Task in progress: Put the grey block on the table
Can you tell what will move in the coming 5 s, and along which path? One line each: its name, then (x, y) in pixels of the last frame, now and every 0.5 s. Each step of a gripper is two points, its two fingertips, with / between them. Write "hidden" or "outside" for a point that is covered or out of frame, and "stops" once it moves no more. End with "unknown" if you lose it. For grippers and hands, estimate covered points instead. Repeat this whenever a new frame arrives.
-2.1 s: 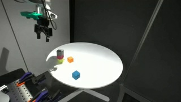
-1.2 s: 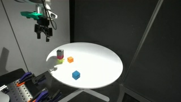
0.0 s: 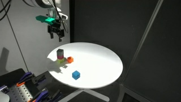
gripper: (60, 42)/(52, 39) (64, 46)/(57, 43) (65, 45)/(57, 43) (65, 44)/(56, 43) (66, 42)/(58, 42) (64, 44)/(56, 42) (64, 44)/(56, 42) (64, 44)/(56, 42) (62, 45)/(53, 43) (63, 46)/(55, 45) (63, 47)/(55, 46)

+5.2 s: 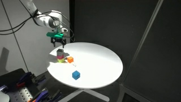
grey block: (60, 52) (60, 52) (60, 52) (60, 52) (61, 50) (61, 49) (62, 48) (65, 51) (67, 54) (69, 56) (72, 57)
gripper: (63, 48)/(55, 47) (63, 50)/(56, 48) (64, 52)/(57, 50) (63, 54)/(57, 52) (62, 54)/(58, 53) (62, 50)/(58, 49) (63, 50)/(59, 48) (66, 53)/(63, 51) (67, 56)/(64, 53) (68, 59)/(65, 57) (71, 59)/(68, 57)

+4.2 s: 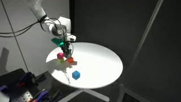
grey block: (67, 55) (70, 56) (73, 57) (74, 57) (74, 58) (75, 58) (75, 60) (75, 62) (75, 64) (74, 66) (74, 66)
gripper: (67, 57)/(64, 55) (69, 60)/(66, 57) (73, 59)/(70, 57) (74, 60)/(72, 57) (74, 60)/(72, 57) (75, 60)/(72, 58) (75, 62)/(72, 60) (75, 64)/(73, 62) (76, 65)/(73, 62) (76, 65)/(72, 61) (74, 61)/(69, 57)

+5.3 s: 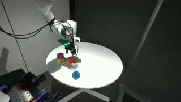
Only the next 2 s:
gripper: (72, 57)/(67, 54) (68, 51)/(62, 48) (65, 47)/(59, 44) (62, 46)/(57, 43) (60, 46)/(55, 43)

